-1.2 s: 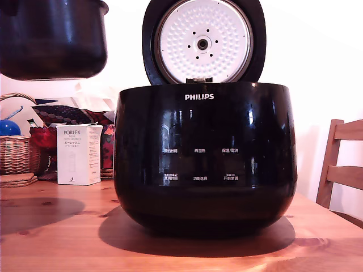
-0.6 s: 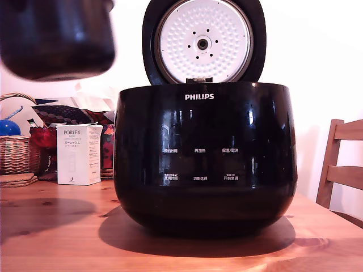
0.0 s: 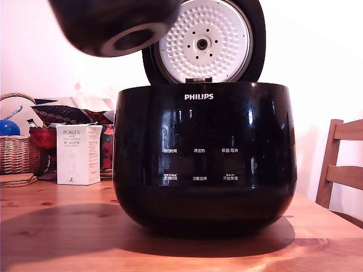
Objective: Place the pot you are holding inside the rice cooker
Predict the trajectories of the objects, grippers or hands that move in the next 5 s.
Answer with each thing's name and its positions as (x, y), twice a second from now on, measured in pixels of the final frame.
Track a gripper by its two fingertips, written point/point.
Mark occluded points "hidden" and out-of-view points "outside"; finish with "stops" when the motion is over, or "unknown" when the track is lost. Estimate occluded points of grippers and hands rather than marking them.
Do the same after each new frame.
black inner pot: (113, 10) (145, 9) (166, 24) (181, 40) (193, 57) (197, 76) (199, 92) (200, 100) (200, 102) (200, 104) (200, 112)
black robot gripper: outside outside outside (147, 23)/(153, 21) (155, 48)/(160, 46) (157, 69)/(162, 67) (156, 84)/(161, 82) (153, 88)/(159, 86) (151, 88)/(157, 86) (151, 88)/(159, 86) (152, 84)/(166, 83)

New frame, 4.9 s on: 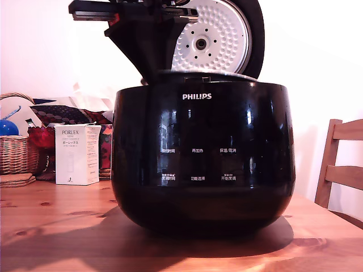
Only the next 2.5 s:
black robot gripper: (151, 88)/(167, 87) (152, 68)/(161, 66) (137, 59)/(142, 57) (102, 56)/(106, 55) (88, 22)/(92, 20) (98, 30)/(102, 28)

